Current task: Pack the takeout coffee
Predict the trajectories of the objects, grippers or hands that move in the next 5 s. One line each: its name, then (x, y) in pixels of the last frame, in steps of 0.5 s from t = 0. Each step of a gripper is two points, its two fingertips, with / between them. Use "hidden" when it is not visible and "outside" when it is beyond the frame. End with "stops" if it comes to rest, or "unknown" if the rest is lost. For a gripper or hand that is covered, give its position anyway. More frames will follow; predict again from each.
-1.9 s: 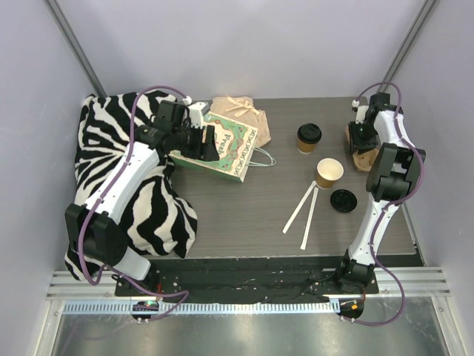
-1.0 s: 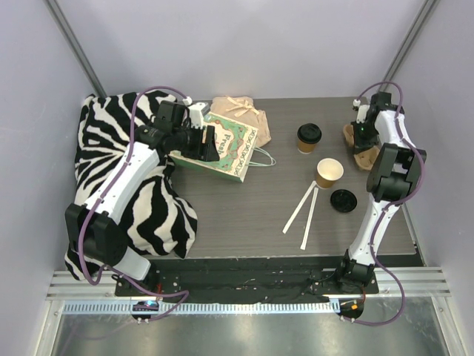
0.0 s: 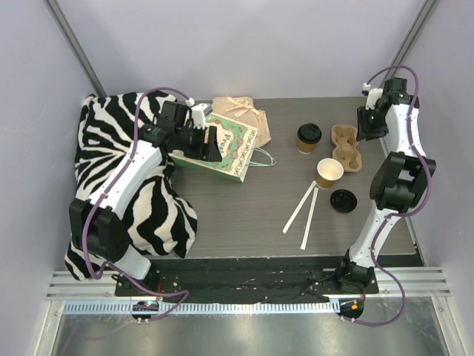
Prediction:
brown pulp cup carrier: (347, 148) (347, 148) (330, 143) (314, 137) (297, 133) (258, 204) (253, 223) stops
brown pulp cup carrier: (347, 148) (347, 148) (330, 143) (314, 137) (297, 134) (258, 205) (253, 224) stops
robot's left gripper: (207, 156)/(221, 159) (207, 156)/(221, 159) (207, 156)/(221, 159) (207, 156)/(221, 159) (191, 153)/(204, 156) (204, 195)/(210, 217) (235, 207)/(235, 217) (237, 208)/(237, 216) (236, 216)/(234, 223) stops
robot's right gripper: (357, 140)/(366, 139) (350, 151)/(360, 151) (355, 154)/(358, 154) (377, 142)/(377, 142) (305, 144)/(306, 144) (271, 205)/(271, 205) (264, 222)/(264, 222) stops

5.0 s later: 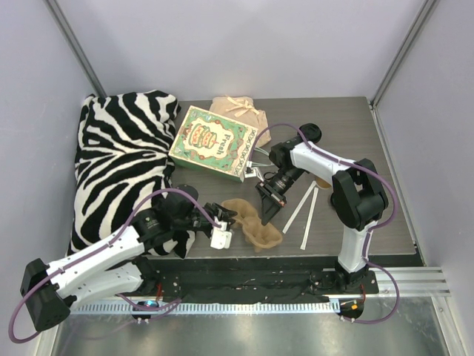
brown pulp cup carrier: (253, 223) (253, 223) (252, 223) (249, 223) (249, 226) (250, 228) (251, 229) (250, 227) (249, 225) (247, 222) (242, 218)
brown pulp cup carrier: (253, 224) (253, 224) (252, 224) (249, 224) (249, 226) (250, 228) (251, 229) (250, 227) (249, 225) (247, 223) (242, 219)
robot's left gripper: (237, 215)/(235, 221) (237, 216)/(236, 222) (238, 218)/(237, 221) (239, 220)/(238, 224) (241, 223)/(240, 226) (242, 230)/(239, 236) (243, 236)/(241, 240) (243, 241)/(241, 243) (243, 241)/(242, 242) (248, 229)/(247, 230) (246, 213)/(246, 214)
robot's right gripper: (263, 223)/(263, 223) (264, 223)/(264, 223) (264, 225)/(264, 225) (260, 223)/(260, 223) (259, 225)/(259, 225) (257, 223)/(257, 223) (255, 223)/(255, 223) (251, 222)/(251, 222) (249, 220)/(249, 220) (246, 189)/(249, 185) (268, 180)/(274, 177)

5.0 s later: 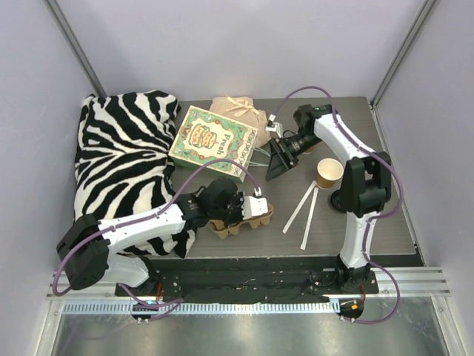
brown pulp cup carrier: (241, 219) (248, 209) (245, 206) (243, 202) (243, 203) (243, 204) (243, 205) (242, 205) (241, 206) (241, 209) (241, 210)
brown pulp cup carrier: (241, 220) (248, 211) (245, 207) (243, 204) (243, 204) (243, 206) (243, 207) (242, 207) (241, 208) (241, 211) (241, 211)
robot's left gripper: (246, 214)/(246, 215) (250, 207)/(250, 207) (248, 201)/(248, 202) (246, 198)/(246, 199) (246, 198)/(246, 198) (245, 197)/(245, 197) (246, 198)/(246, 198) (245, 198)/(245, 198) (246, 195)/(246, 195) stops
robot's right gripper: (266, 180)/(272, 177) (273, 184)/(280, 179) (274, 198)/(284, 195) (274, 191)/(281, 193) (272, 189)/(277, 192) (275, 189)/(279, 194) (273, 187)/(277, 192) (272, 189)/(275, 194) (271, 188)/(274, 193) (268, 187)/(276, 196) (265, 186)/(276, 189)

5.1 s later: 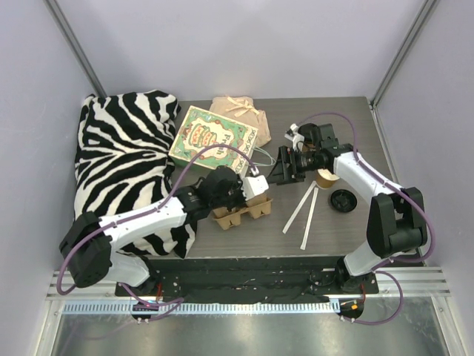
brown pulp cup carrier: (241, 210) (241, 210) (241, 208) (235, 195) (219, 169) (207, 162) (195, 161) (191, 159) (196, 161) (224, 195) (222, 214)
brown pulp cup carrier: (241, 211) (241, 211) (241, 210) (241, 212) (241, 221) (241, 224) (241, 226) (273, 180) (329, 106) (357, 128) (353, 142)
robot's left gripper: (244, 192)/(244, 193) (235, 194)/(239, 201) (236, 200)/(239, 206) (239, 197)/(239, 197) (227, 171)/(228, 172) (191, 163)/(192, 163) (185, 161)/(186, 161) (186, 161)/(187, 161) (191, 157)/(192, 157) (218, 197)/(218, 197) (218, 214)/(218, 215)
robot's right gripper: (266, 182)/(277, 183) (268, 184)/(279, 184) (270, 186)/(281, 186) (273, 188)/(283, 186) (272, 193)/(281, 182) (256, 213)/(262, 196) (254, 220)/(256, 203) (260, 205)/(260, 204) (348, 113)/(349, 113) (367, 138)/(368, 138) (362, 148)/(368, 148)

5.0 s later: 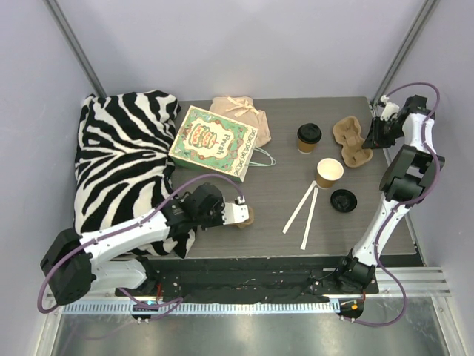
green printed paper bag: (214, 144) (214, 144) (214, 144) (214, 144) (214, 144) (218, 144) (230, 145) (241, 151) (248, 156) (252, 158) (258, 159)
robot's left gripper: (219, 214)/(219, 214) (214, 214)/(214, 222) (222, 170)/(231, 194) (241, 158)/(252, 181) (240, 155)/(246, 170) (232, 151)/(236, 164) (234, 146)/(234, 146) (227, 139)/(227, 139) (235, 145)/(235, 145) (236, 147)/(236, 147) (225, 146)/(245, 155)
robot's right gripper: (363, 148)/(367, 148) (358, 148)/(376, 151) (363, 135)/(384, 136) (364, 123)/(385, 125) (361, 127)/(381, 130) (361, 126)/(380, 129) (358, 119)/(377, 120) (315, 96)/(337, 80) (280, 119)/(298, 104) (274, 135)/(285, 124) (281, 129)/(281, 129)

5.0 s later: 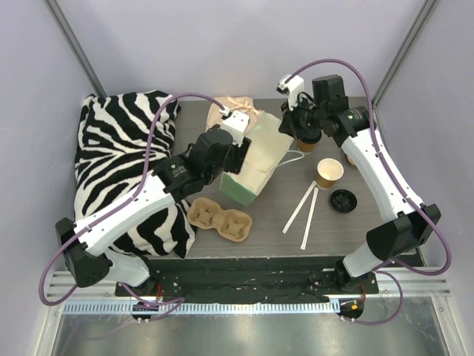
brown pulp cup carrier: (219, 220) (219, 217) (219, 217) (219, 217) (217, 216) (199, 193) (186, 117) (245, 111) (268, 135) (253, 118) (246, 126)
green printed paper bag: (257, 159) (280, 156) (268, 152) (279, 156) (272, 156) (276, 168) (270, 174) (258, 180) (245, 165) (242, 171) (241, 176)
robot's left gripper: (227, 147)/(242, 154) (175, 167)/(202, 173) (182, 199)/(198, 200) (187, 204)/(196, 206) (192, 208)/(193, 208) (178, 176)/(179, 176) (155, 101)/(155, 102) (215, 90)/(215, 90) (248, 114)/(248, 114) (225, 98)/(225, 99) (225, 119)/(225, 119)
robot's right gripper: (281, 129)/(281, 129) (292, 122)/(292, 122) (292, 122)/(292, 122) (291, 123)/(291, 123) (290, 124)/(290, 124) (290, 134)/(290, 134) (283, 146)/(283, 146) (275, 140)/(275, 140) (273, 134)/(273, 134) (269, 141)/(269, 141) (269, 143)/(269, 143)

